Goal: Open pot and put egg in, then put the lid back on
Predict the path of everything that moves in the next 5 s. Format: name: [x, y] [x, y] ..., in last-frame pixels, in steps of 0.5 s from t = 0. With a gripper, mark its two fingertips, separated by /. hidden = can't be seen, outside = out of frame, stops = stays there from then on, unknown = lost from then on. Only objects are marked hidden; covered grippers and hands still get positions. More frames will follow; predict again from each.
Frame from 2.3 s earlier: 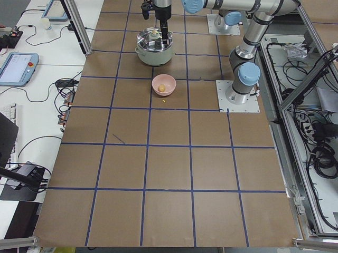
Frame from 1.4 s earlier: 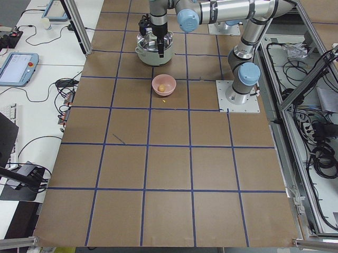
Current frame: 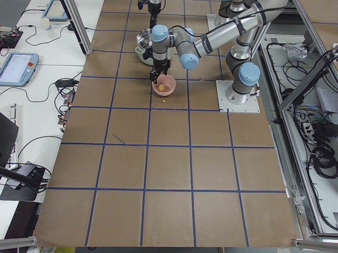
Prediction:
glass pot lid: [154, 38] [154, 38] [154, 38] [154, 29] [155, 8] [156, 2] [156, 1] stops
robot's left gripper: [156, 84]/[165, 75] [157, 86]/[167, 80] [160, 88]/[171, 83] [160, 89]/[171, 85] [158, 88]/[169, 85] [156, 88]/[168, 86] [157, 89]/[168, 87] [158, 91]/[168, 88] [159, 91]/[166, 89] [158, 90]/[165, 88] [156, 85]/[163, 84]
robot's right gripper: [152, 34]/[154, 27] [154, 38]/[156, 30] [155, 38]/[156, 33] [152, 31]/[153, 27] [152, 6]/[154, 2] outside stops

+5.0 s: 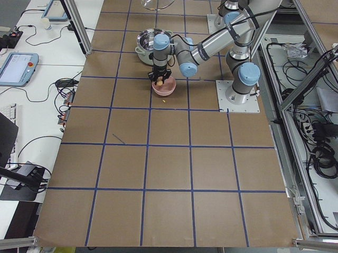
glass pot lid: [158, 0] [158, 0] [159, 0] [159, 0] [159, 0] [159, 0] [159, 0] [159, 0] [159, 0] [158, 1] [152, 9]
brown egg: [160, 82] [157, 69] [155, 56] [153, 45] [152, 45] [152, 46] [152, 47] hidden hidden hidden hidden
robot's left gripper: [156, 85]/[163, 84] [153, 73]/[159, 70] [150, 54]/[154, 50] [150, 49]/[153, 46] [149, 49]/[152, 46] [148, 51]/[151, 48] [149, 50]/[152, 48] [148, 50]/[153, 46] [143, 49]/[150, 44] [148, 52]/[152, 43] [160, 44]/[163, 34]
robot's right gripper: outside outside outside outside outside outside outside outside outside outside [152, 4]/[153, 0]

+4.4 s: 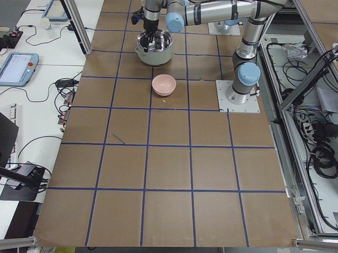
glass pot lid: [158, 0] [153, 8] [150, 18] [151, 29] [152, 34] stops
robot's left gripper: [146, 52]/[151, 44] [158, 45]/[161, 35] [164, 44]/[166, 34] stops
robot's right gripper: outside [153, 2]/outside [152, 16]/[153, 12] [153, 26]/[154, 22] [154, 33]/[154, 29] stops

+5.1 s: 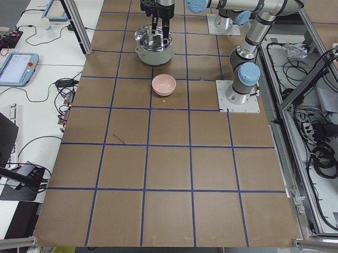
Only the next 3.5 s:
robot's right gripper: [153, 35]/[154, 31] [153, 35]/[154, 30] [153, 34]/[154, 29] [149, 25]/[150, 19] [147, 9]/[150, 2] outside outside outside

